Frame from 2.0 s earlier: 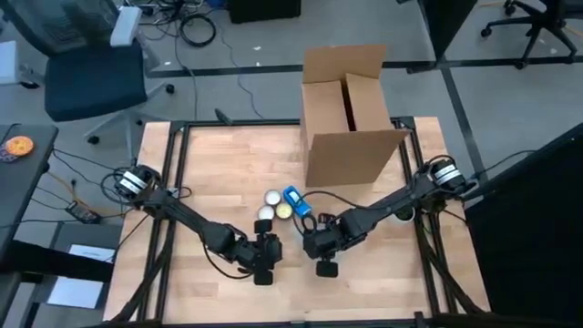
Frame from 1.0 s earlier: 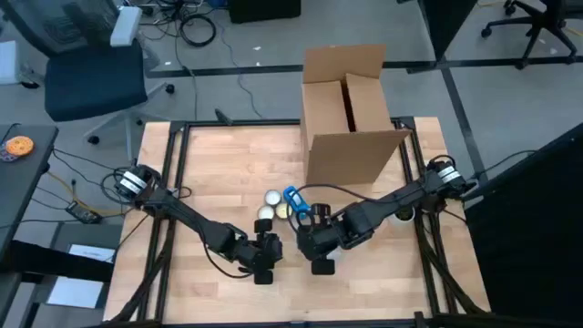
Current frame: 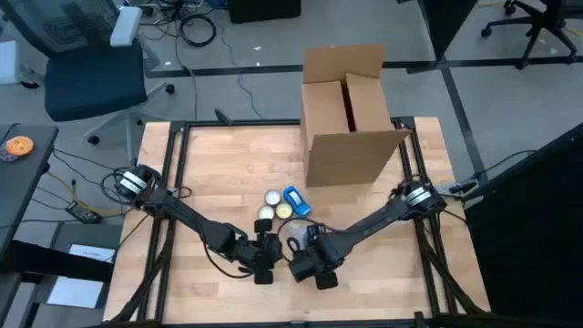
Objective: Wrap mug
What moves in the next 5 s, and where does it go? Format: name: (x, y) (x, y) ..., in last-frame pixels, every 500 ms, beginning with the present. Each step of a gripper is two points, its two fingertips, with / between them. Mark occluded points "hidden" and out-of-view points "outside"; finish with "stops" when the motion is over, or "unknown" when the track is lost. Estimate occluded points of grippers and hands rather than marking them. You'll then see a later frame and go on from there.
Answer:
bubble-wrapped mug: (302, 239) (295, 237) (314, 183) (333, 129) (352, 75) (364, 78) (356, 133) (347, 163) stops
cardboard box: (348, 118) (348, 118) (348, 118) (348, 118) (348, 118) (348, 119) (347, 132) (344, 146) (341, 152) stops
left gripper: (281, 243)/(281, 257) (279, 241)/(279, 255) (274, 243)/(275, 257) (270, 244)/(271, 259) stops
right gripper: (300, 232)/(305, 251) (293, 231)/(300, 249) (316, 178)/(315, 197) (338, 125)/(329, 145) (361, 73)/(344, 93) (370, 74)/(355, 92) (356, 125)/(353, 147) (343, 154)/(348, 175) (337, 154)/(343, 174) (326, 138)/(324, 155) (335, 118)/(316, 142)

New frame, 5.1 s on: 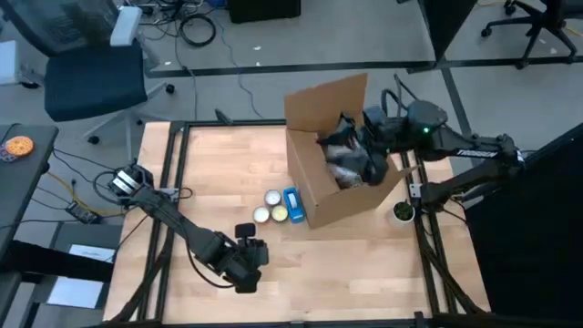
bubble-wrapped mug: (344, 163) (344, 162) (344, 162) (344, 160) (344, 146) (343, 138) (343, 138) (341, 137) stops
cardboard box: (341, 152) (341, 152) (341, 152) (341, 152) (342, 138) (343, 129) (343, 129) (341, 128) stops
left gripper: (267, 247)/(268, 261) (258, 259)/(259, 273) (255, 268)/(254, 282) (251, 257)/(250, 271) (248, 253)/(248, 267) (247, 253)/(249, 266) (248, 251)/(251, 264) (253, 257)/(255, 267) (265, 274)/(265, 278) (279, 285)/(279, 287) (293, 270)/(293, 272)
right gripper: (343, 113)/(317, 141) (357, 248)/(380, 268) (366, 326)/(403, 326) (339, 250)/(353, 263) (327, 206)/(327, 222) (337, 181)/(328, 192) (353, 153)/(336, 158) (353, 136)/(343, 142) (346, 141)/(341, 145) (342, 210)/(341, 213) (347, 283)/(347, 286)

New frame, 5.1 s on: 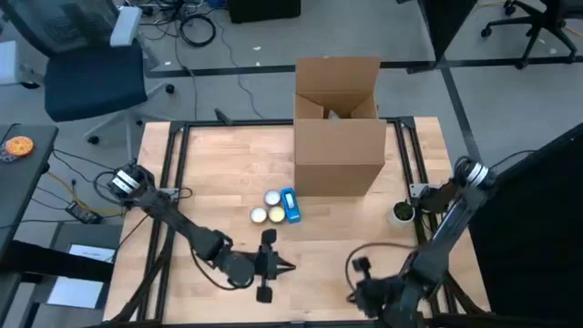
left gripper: (296, 266)/(296, 268) (285, 243)/(285, 245) (264, 229)/(264, 231) (252, 225)/(252, 226) (243, 219)/(243, 221) (234, 203)/(234, 205) (227, 190)/(227, 192) (227, 195)/(227, 197) (228, 201)/(228, 203) stops
right gripper: (348, 297)/(349, 301) (331, 302)/(332, 305) (330, 293)/(332, 296) (339, 277)/(340, 280) (347, 259)/(348, 261) (350, 235)/(350, 237) (354, 212)/(354, 214) (368, 204)/(368, 206) (371, 206)/(371, 207) (367, 194)/(367, 195) (364, 177)/(364, 179)

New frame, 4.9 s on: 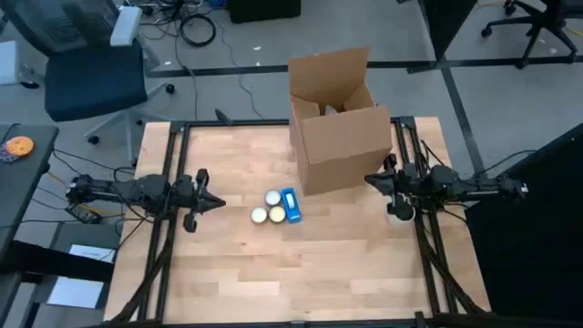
left gripper: (226, 202)/(226, 204) (225, 191)/(225, 193) (227, 179)/(227, 181) stops

